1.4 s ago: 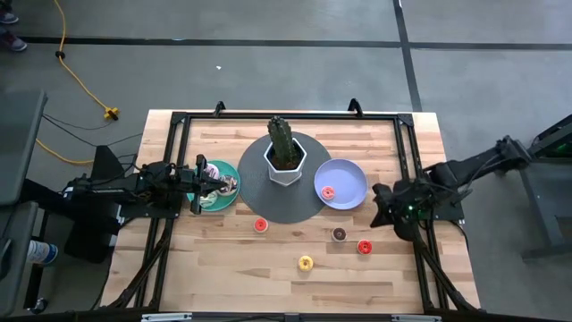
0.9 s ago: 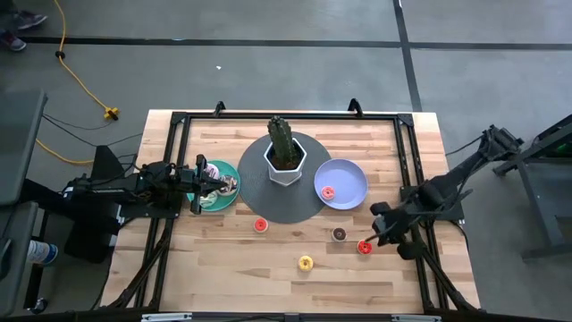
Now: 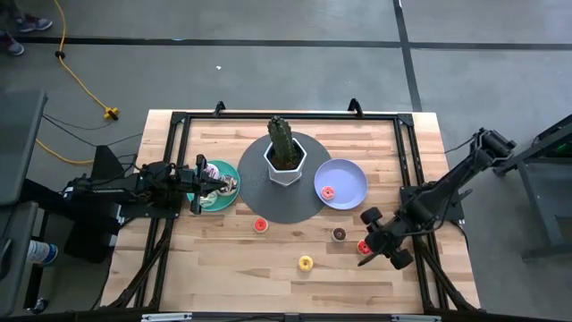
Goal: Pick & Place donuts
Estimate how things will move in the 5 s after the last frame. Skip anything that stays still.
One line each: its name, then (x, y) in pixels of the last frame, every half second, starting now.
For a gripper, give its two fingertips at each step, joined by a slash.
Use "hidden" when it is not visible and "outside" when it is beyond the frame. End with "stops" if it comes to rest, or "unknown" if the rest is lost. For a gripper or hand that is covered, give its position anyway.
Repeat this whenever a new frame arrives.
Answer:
red donut: (365, 247) hidden hidden hidden hidden hidden hidden hidden (337, 216) (333, 182) (341, 162)
robot's right gripper: (375, 254)/(368, 244) (373, 253)/(364, 239) (368, 253)/(362, 237) (367, 256)/(362, 240) (367, 255)/(361, 240) (366, 256)/(361, 240) (364, 254)/(361, 241) (355, 249)/(353, 238) (333, 224)/(331, 213) (332, 184)/(333, 174) (337, 169)/(344, 162)

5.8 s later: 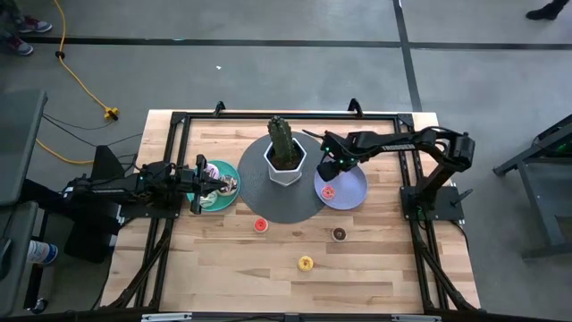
robot's right gripper: (330, 173)/(338, 168) (332, 172)/(343, 166) (331, 170)/(342, 164) (335, 180)/(341, 169) (340, 212)/(335, 196) (317, 225)/(313, 209) (290, 231)/(287, 215) (268, 231)/(266, 216) (266, 227)/(265, 211) (266, 231)/(265, 215) (265, 233)/(264, 215)

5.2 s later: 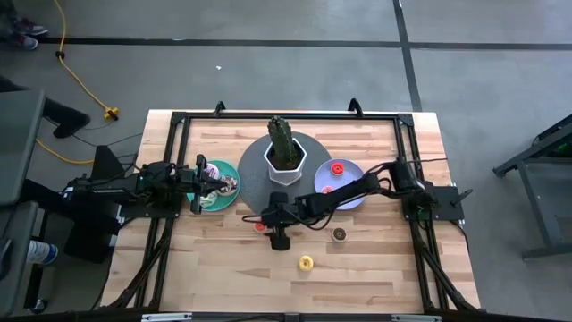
coral pink donut: (260, 224) (260, 224) (260, 224) (261, 225) (261, 226) (262, 225) (262, 223) (283, 217) (315, 205) (330, 187) (330, 179)
robot's right gripper: (265, 235)/(264, 217) (263, 236)/(262, 218) (261, 236)/(260, 218) (261, 234)/(260, 216) (262, 235)/(260, 220) (261, 232)/(260, 221) (258, 231)/(257, 220) (279, 223)/(279, 213) (315, 212)/(316, 202) (329, 195)/(332, 186) (329, 185)/(333, 177)

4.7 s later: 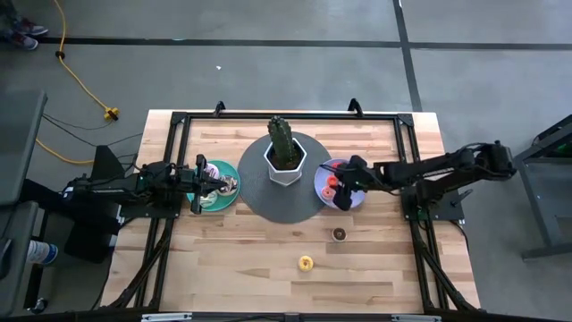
robot's right gripper: (330, 187)/(333, 179) (326, 184)/(330, 176) (325, 181)/(331, 171) (322, 180)/(329, 168) (315, 180)/(322, 167) (327, 210)/(326, 194) (336, 236)/(330, 219) (326, 262)/(320, 245) (313, 267)/(309, 250) stops

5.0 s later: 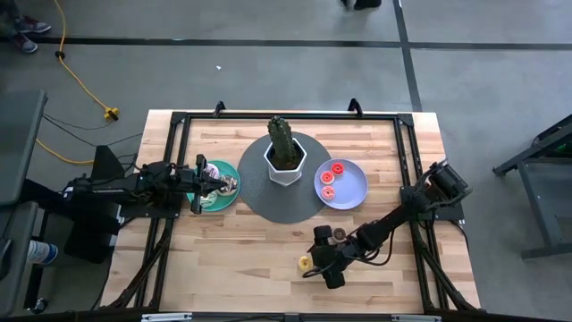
yellow donut: (306, 263) (305, 263) (305, 263) (305, 263) (308, 259) (323, 240) (338, 221) (345, 204) (349, 186) (352, 175) (351, 172)
robot's right gripper: (312, 271)/(308, 254) (308, 275)/(304, 258) (306, 275)/(303, 259) (306, 272)/(303, 260) (308, 265)/(305, 254) (320, 247)/(319, 236) (336, 228)/(335, 217) (342, 212)/(343, 202) (345, 192)/(350, 184) (348, 180)/(354, 174) (347, 177)/(353, 171)

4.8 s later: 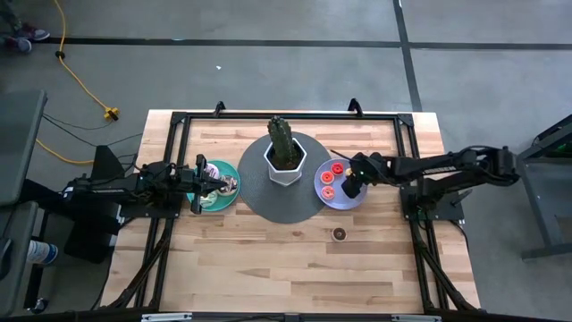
robot's right gripper: (346, 178)/(352, 171) (345, 176)/(351, 170) (342, 179)/(351, 171) (340, 179)/(349, 169) (347, 176)/(356, 166) (345, 180)/(353, 170) (348, 199)/(350, 185) (360, 213)/(359, 196) (373, 223)/(366, 206) (364, 236)/(354, 220) (351, 239)/(347, 222)

